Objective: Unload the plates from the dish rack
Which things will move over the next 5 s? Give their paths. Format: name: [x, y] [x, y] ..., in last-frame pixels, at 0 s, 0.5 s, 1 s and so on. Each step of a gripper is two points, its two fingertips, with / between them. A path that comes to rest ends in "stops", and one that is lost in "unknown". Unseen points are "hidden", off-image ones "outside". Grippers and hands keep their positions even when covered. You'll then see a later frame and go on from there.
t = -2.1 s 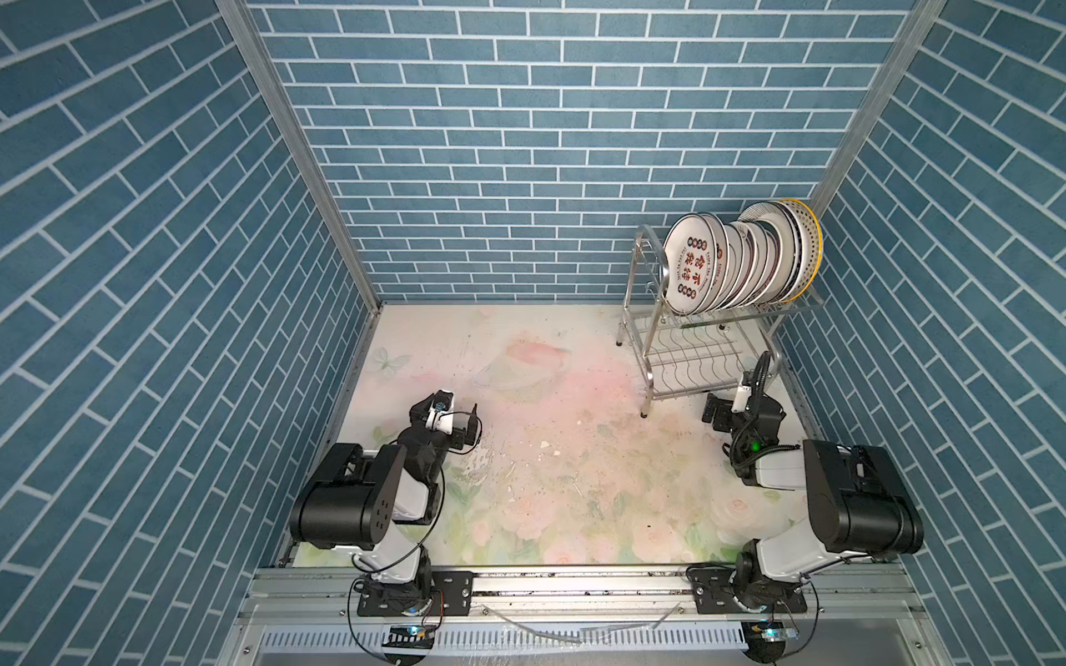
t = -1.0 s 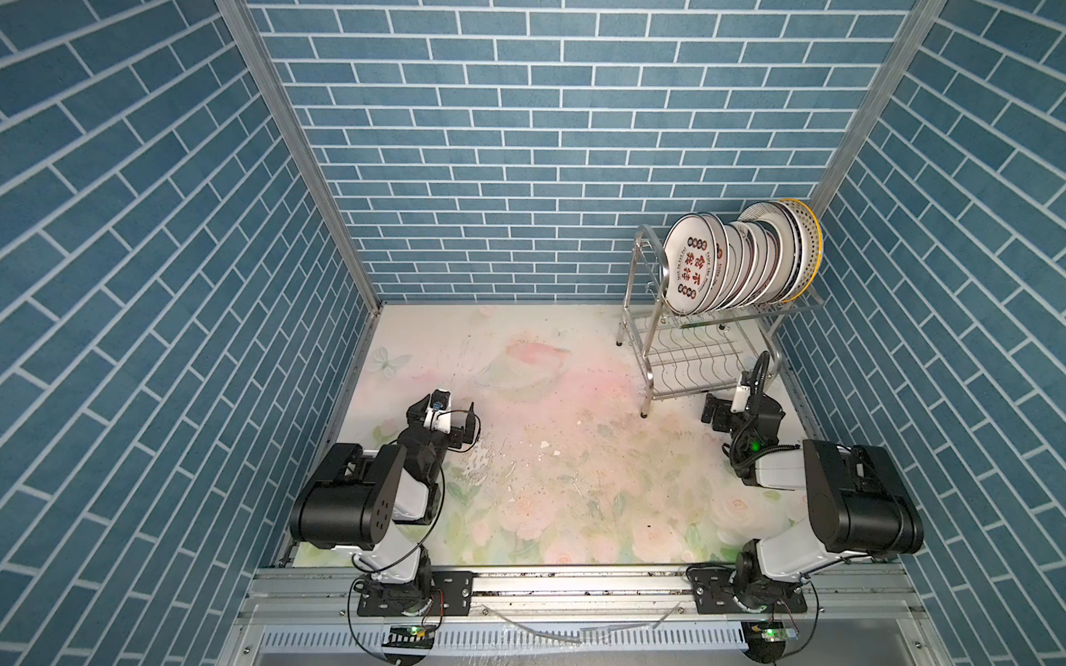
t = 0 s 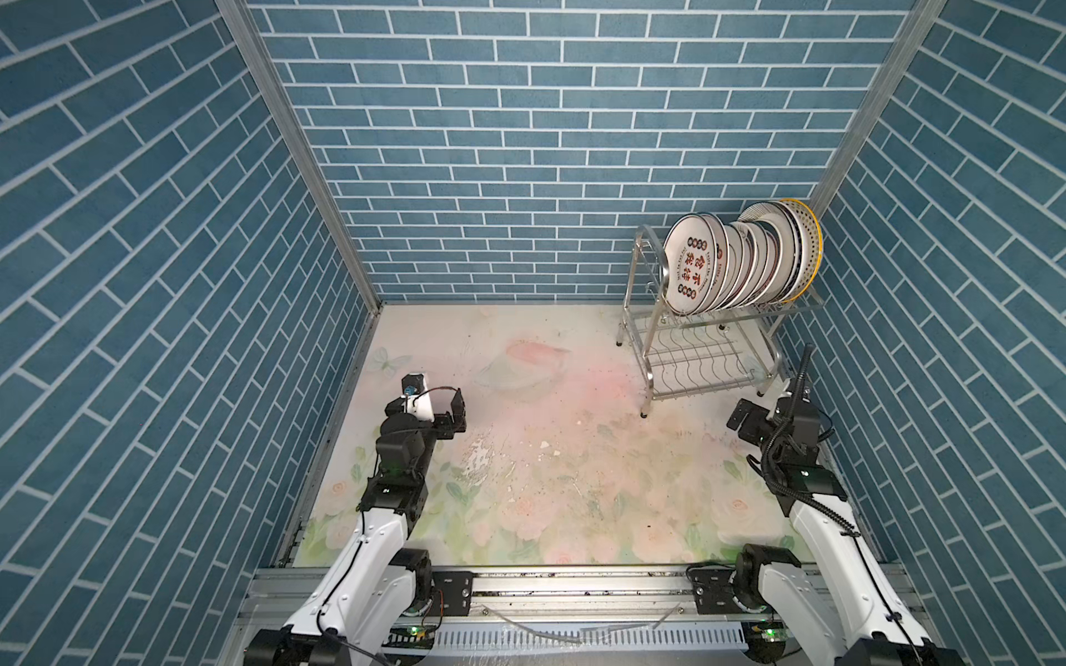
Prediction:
left gripper: [403, 396]/[460, 391] [448, 398]/[471, 395] [498, 386]/[507, 397] [533, 367]/[542, 379] [532, 355]/[542, 370] [527, 358]/[539, 371] stops
right gripper: [738, 401]/[776, 411] [726, 415]/[735, 433] [725, 352]/[734, 368] [707, 278]/[716, 291] [681, 270]/[689, 281] [680, 265]/[693, 274] [677, 268]/[692, 273] [681, 266]/[694, 271] stops

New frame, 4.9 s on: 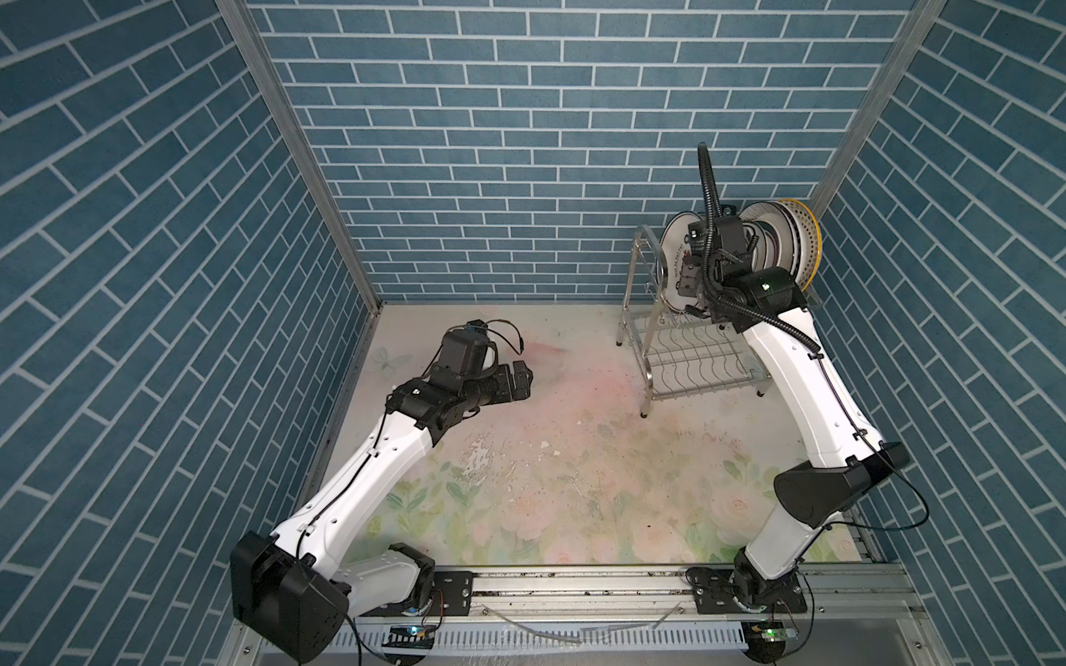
white plate with red characters: [685, 263] [693, 248] [728, 196] [749, 285] [771, 373] [711, 432] [645, 426] [578, 420] [546, 413] [537, 405] [520, 402]
left gripper: [523, 361]/[533, 373] [521, 363]/[531, 376] [525, 365]/[535, 378] [541, 382]/[550, 397] [557, 400]/[566, 416] [557, 418]/[565, 432] [547, 417]/[552, 428] [536, 417]/[538, 424] [526, 414]/[527, 420] [517, 410]/[518, 416] [499, 407]/[500, 412]
right gripper: [683, 263]/[688, 265] [691, 258]/[696, 260] [723, 225]/[728, 228] [750, 313]/[754, 317] [777, 402]/[781, 406] [733, 443]/[735, 450] [669, 435]/[671, 441] [605, 428]/[607, 433] [573, 420]/[575, 425] [562, 413]/[564, 418] [562, 397]/[571, 410]

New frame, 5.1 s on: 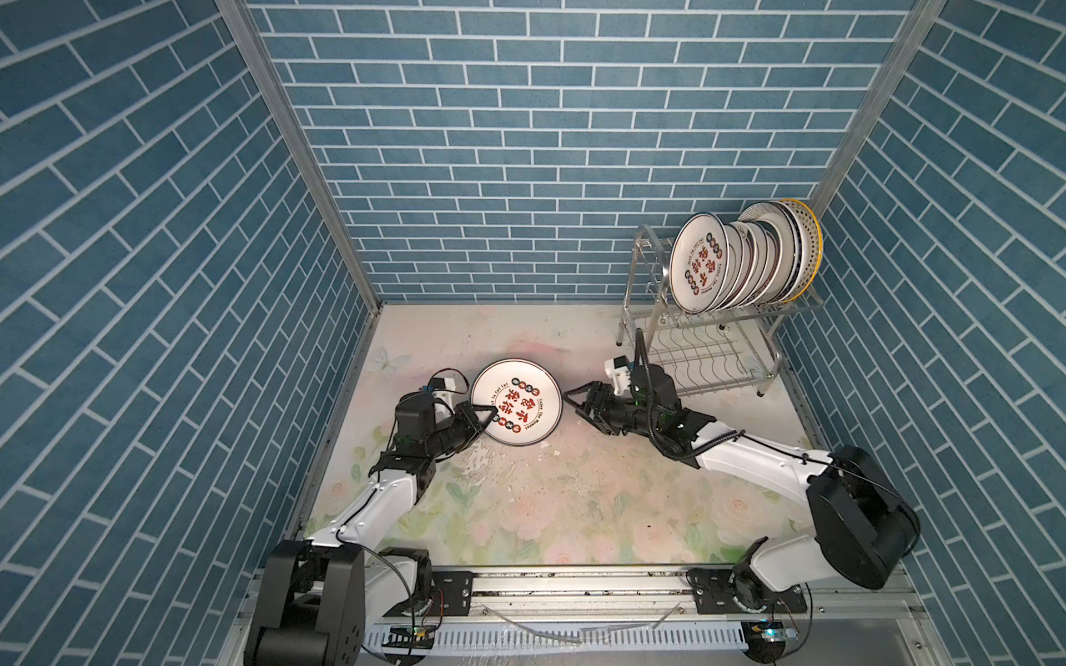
white plate with red characters: [516, 401] [453, 380] [433, 385] stops
left gripper: [495, 406]/[496, 411] [436, 390]/[438, 395] [418, 398]/[420, 403] [418, 393]/[420, 398] [419, 386]/[417, 395] [415, 382]/[408, 400] [409, 399]/[402, 417] [438, 408]/[438, 422] [507, 383]/[518, 397] [549, 369]/[558, 385] [545, 373]/[555, 388]
right gripper: [563, 393]/[573, 408] [588, 425]/[596, 435] [605, 446]/[613, 458] [606, 449]/[614, 460] [607, 452]/[615, 462] [615, 453]/[624, 464] [656, 446]/[663, 461] [728, 403]/[731, 425] [749, 322]/[748, 347] [712, 262]/[715, 284] [701, 248]/[709, 265]

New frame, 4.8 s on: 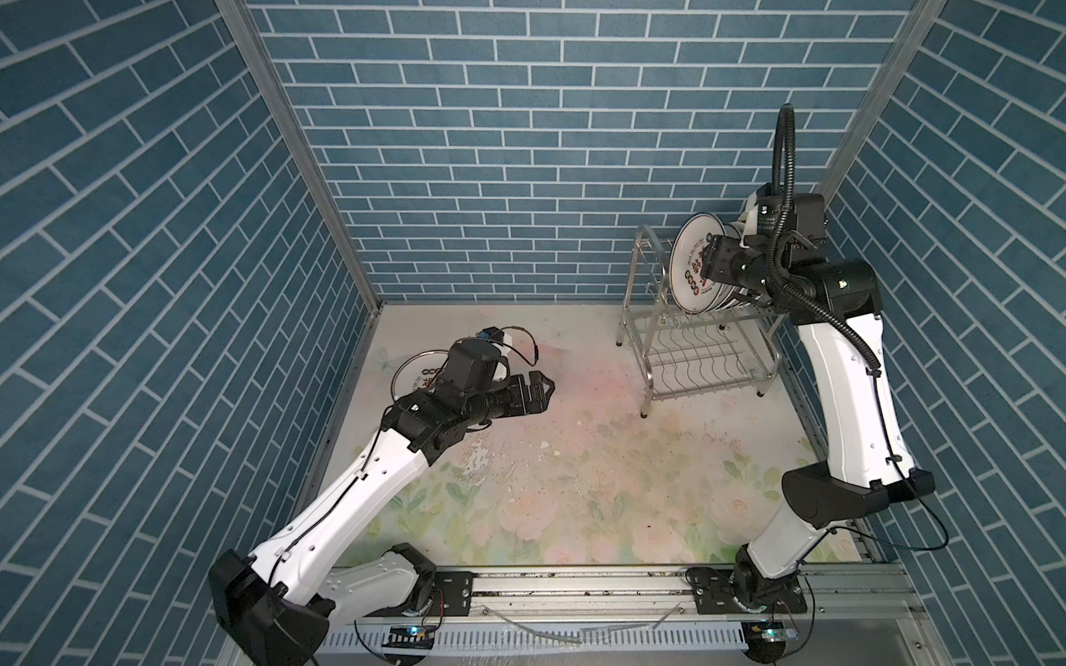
white plate with red characters: [700, 261] [700, 261] [700, 261] [700, 260] [700, 258] [701, 256] [719, 235] [774, 244] [797, 350] [715, 431] [642, 439]
left gripper: [545, 371]/[555, 386] [546, 376]/[556, 390] [545, 381]/[555, 395] [545, 385]/[555, 400] [545, 388]/[555, 403] [545, 392]/[555, 407] [540, 394]/[550, 409] [538, 396]/[548, 411] [543, 407]/[553, 423] [546, 429]/[554, 445] [548, 429]/[559, 444]
right gripper: [703, 246]/[710, 265] [699, 250]/[708, 266] [698, 255]/[708, 267] [699, 259]/[708, 268] [700, 262]/[707, 268] [701, 264]/[706, 268] [723, 254]/[728, 257] [782, 272]/[786, 276] [807, 371]/[810, 378] [725, 447]/[726, 453] [655, 450]/[656, 455]

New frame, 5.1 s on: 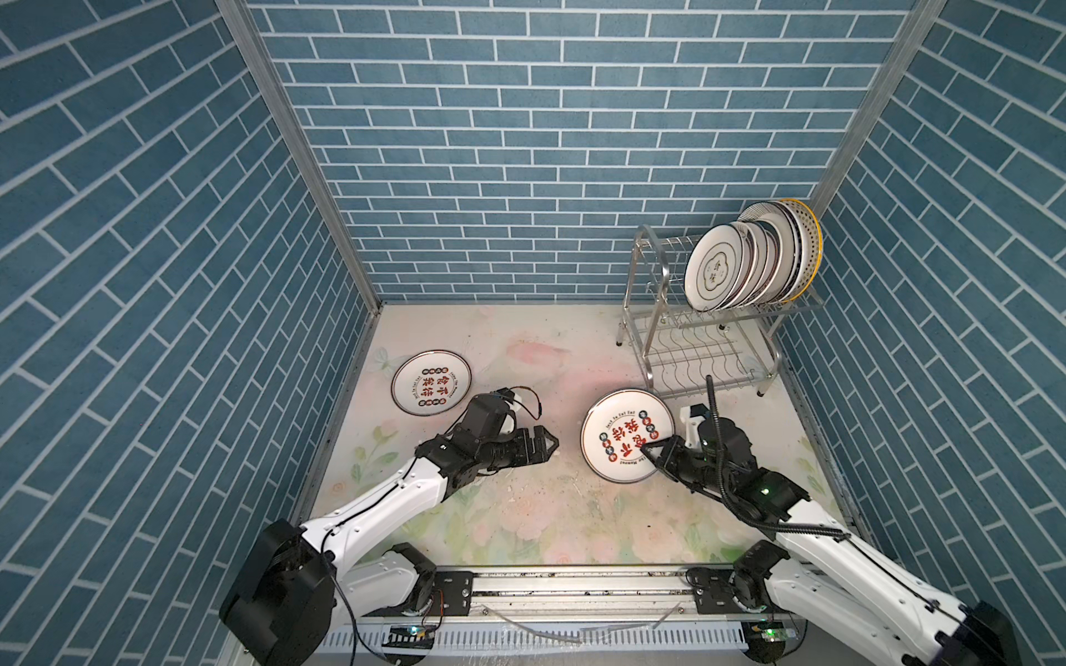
white plate with red characters: [628, 436] [592, 420] [563, 408] [555, 407] [548, 405] [528, 400] [468, 384] [437, 383] [432, 385] stops
left gripper: [548, 428]/[560, 443] [542, 419]/[549, 430] [535, 411]/[538, 420] [530, 412]/[532, 418] [523, 409]/[524, 414] [503, 405]/[505, 410] [445, 396]/[447, 401] [414, 398]/[416, 403] [410, 399]/[412, 404] stops
right gripper: [641, 446]/[643, 451] [605, 431]/[606, 436] [576, 418]/[578, 423] [567, 417]/[569, 422] [557, 414]/[560, 419] [551, 407]/[566, 419] [574, 415]/[585, 426] [588, 426]/[596, 438] stops

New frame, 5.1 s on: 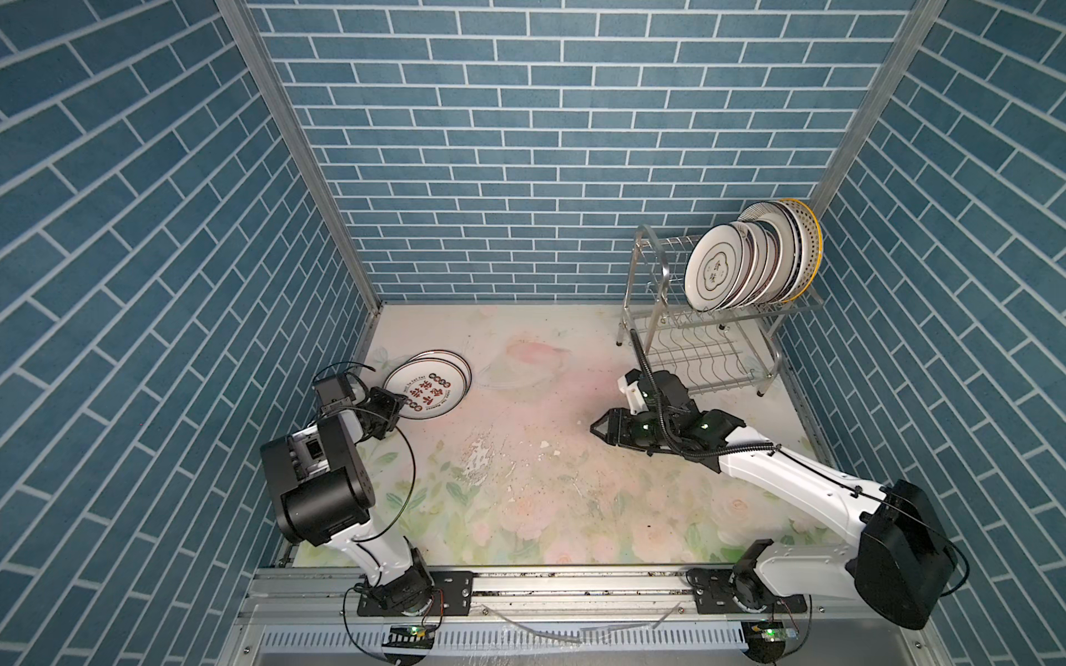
left gripper: [405, 396]/[406, 401] [409, 390]/[410, 397] [414, 386]/[410, 397] [420, 383]/[410, 397] [427, 382]/[414, 395] [427, 379]/[415, 392] [440, 360]/[437, 374] [499, 353]/[508, 367] [554, 375]/[562, 390] [566, 378]/[575, 393] [566, 378]/[575, 393]
right gripper: [590, 426]/[598, 438] [591, 429]/[600, 441] [590, 429]/[600, 441] [590, 428]/[600, 441] [593, 428]/[602, 441] [602, 432]/[611, 445] [654, 393]/[662, 411] [706, 312]/[710, 338] [710, 266]/[712, 288] [708, 258]/[713, 276] [710, 256]/[715, 275]

